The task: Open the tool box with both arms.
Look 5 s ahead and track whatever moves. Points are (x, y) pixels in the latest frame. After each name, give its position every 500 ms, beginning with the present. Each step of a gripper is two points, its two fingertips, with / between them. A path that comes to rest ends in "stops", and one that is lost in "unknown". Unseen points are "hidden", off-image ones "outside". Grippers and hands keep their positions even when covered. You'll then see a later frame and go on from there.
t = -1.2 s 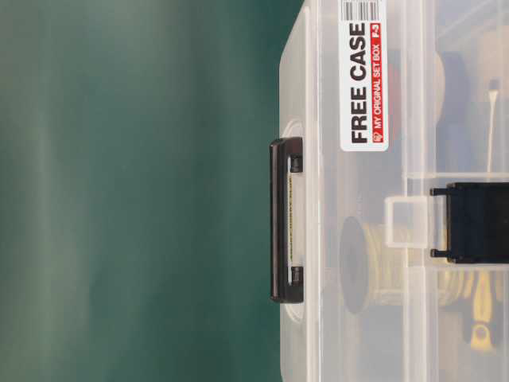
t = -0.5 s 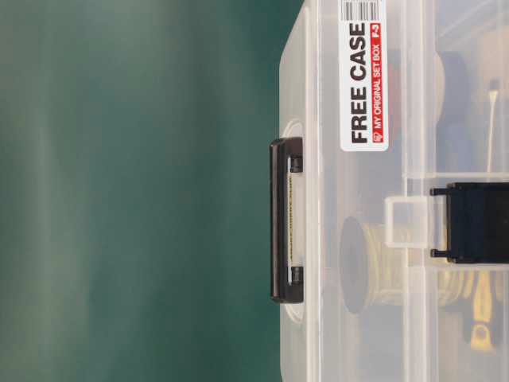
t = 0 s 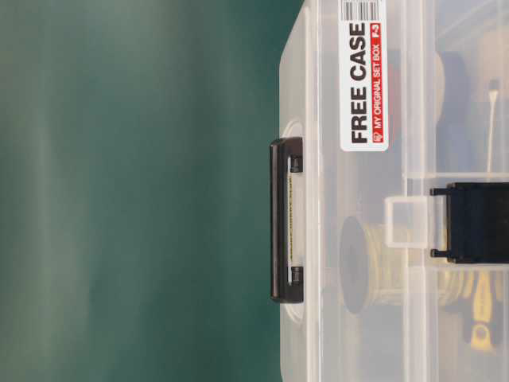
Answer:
clear plastic toolbox lid: (347, 213) (347, 213) (347, 213) (348, 212) (346, 212) (306, 209) (270, 208) (255, 209) (251, 212) (260, 211) (269, 211)
black robot gripper: outside outside (342, 4)/(342, 0) (338, 9)/(338, 2) (334, 11)/(334, 3) (294, 7)/(294, 1) (256, 3)/(255, 0) (230, 20)/(226, 18) (208, 49)/(201, 47) (216, 38)/(210, 38) (224, 28)/(218, 29)

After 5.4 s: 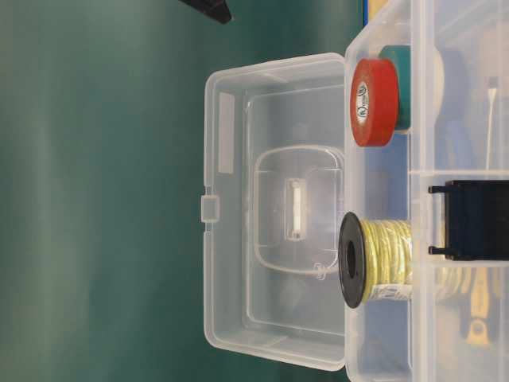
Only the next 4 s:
black robot gripper: (231, 19)/(225, 22) (239, 29)/(232, 33) (247, 22)/(239, 28) (260, 10)/(251, 18) outside outside outside outside outside

